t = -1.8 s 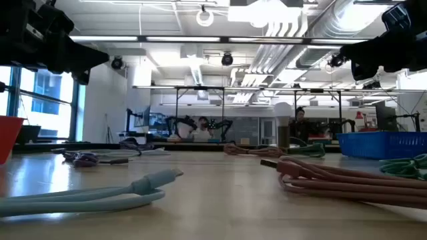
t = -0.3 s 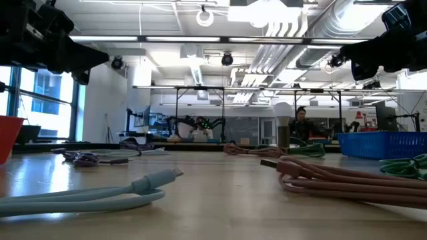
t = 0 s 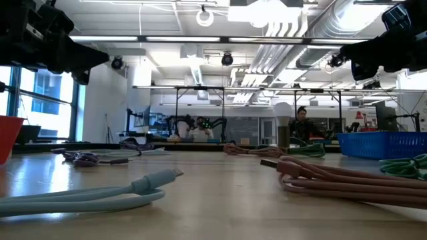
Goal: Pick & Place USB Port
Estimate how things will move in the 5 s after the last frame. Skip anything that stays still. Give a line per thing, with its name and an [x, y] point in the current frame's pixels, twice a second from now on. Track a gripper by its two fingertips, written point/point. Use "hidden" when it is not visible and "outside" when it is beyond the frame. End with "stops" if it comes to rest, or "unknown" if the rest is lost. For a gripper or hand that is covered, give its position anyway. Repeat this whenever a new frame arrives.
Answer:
green coiled USB cable: [415, 167] [415, 167] [415, 167] [415, 167] [415, 167] [415, 167] [415, 167] [415, 167] [407, 166] [393, 165] [319, 114]
robot's left gripper: [105, 59]/[105, 59] [106, 59]/[106, 59] [109, 60]/[109, 60] [108, 53]/[107, 51] [116, 45]/[109, 36] [116, 44]/[108, 36] [114, 60]/[106, 54] [114, 61]/[106, 54] [114, 61]/[106, 54] [114, 64]/[108, 58] [115, 62]/[109, 52]
robot's right gripper: [341, 52]/[341, 52] [341, 52]/[341, 52] [336, 46]/[336, 46] [332, 49]/[330, 50] [342, 5]/[335, 12] outside [313, 20]/[310, 25] [365, 83]/[355, 87] [416, 145]/[396, 143] [425, 187]/[407, 181] [332, 135]/[331, 135]

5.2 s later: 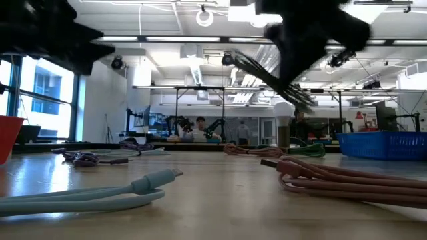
green coiled USB cable: [274, 81] [194, 12] [179, 11] [177, 8] [177, 8] [173, 11] [149, 14] [125, 17] [110, 19] hidden hidden
robot's left gripper: [112, 42]/[100, 30] [116, 13]/[101, 8] outside outside outside outside outside outside outside outside outside
robot's right gripper: [275, 91]/[274, 90] [187, 13]/[187, 13] [172, 13]/[172, 13] [170, 8]/[170, 8] [170, 10]/[170, 10] [170, 12]/[170, 12] [172, 14]/[172, 14] [182, 27]/[184, 26] [189, 33]/[191, 31] [189, 34]/[190, 30] [204, 15]/[203, 15]

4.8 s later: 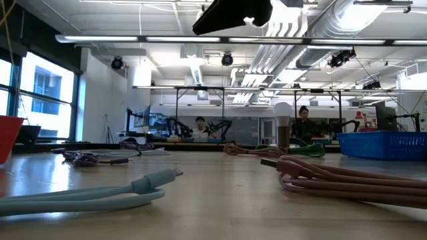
robot's left gripper: outside outside outside outside outside outside outside outside [81, 66]/[65, 71] [97, 88]/[73, 92] [82, 141]/[57, 151]
robot's right gripper: [193, 31]/[193, 28] outside outside outside outside outside outside outside outside outside outside

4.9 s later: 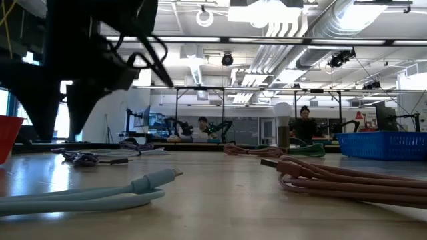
purple coiled USB cable: [87, 159] [95, 142] [102, 126] hidden hidden hidden hidden hidden hidden [344, 3] hidden
robot's left gripper: [77, 136]/[50, 145] [94, 155]/[74, 165] [92, 155]/[91, 155] [155, 18]/[155, 18] outside outside outside outside outside outside outside

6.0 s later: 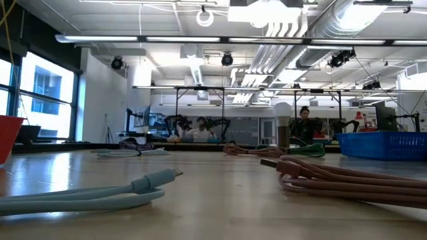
pink coiled USB cable: [254, 151] [254, 151] [254, 151] [254, 151] [254, 151] [254, 151] [254, 151] [255, 151] [259, 151] [263, 151] [265, 151]
robot's right gripper: outside outside [398, 15]/[387, 24] [282, 30]/[280, 35] [244, 95]/[244, 97] [244, 135]/[244, 135] [248, 155]/[249, 154] [256, 158]/[256, 158] [257, 154]/[257, 154] [264, 141]/[264, 141] [270, 151]/[271, 151]

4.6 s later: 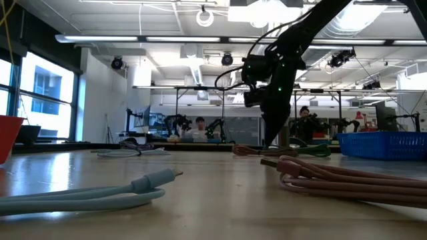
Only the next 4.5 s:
pink coiled USB cable: [264, 151] [265, 151] [267, 151] [278, 150] [280, 85] [323, 2] hidden hidden hidden hidden
robot's right gripper: [265, 143]/[265, 143] [272, 154]/[272, 153] [273, 156]/[274, 154] [279, 152]/[279, 152] [282, 88]/[282, 88] outside outside outside outside outside

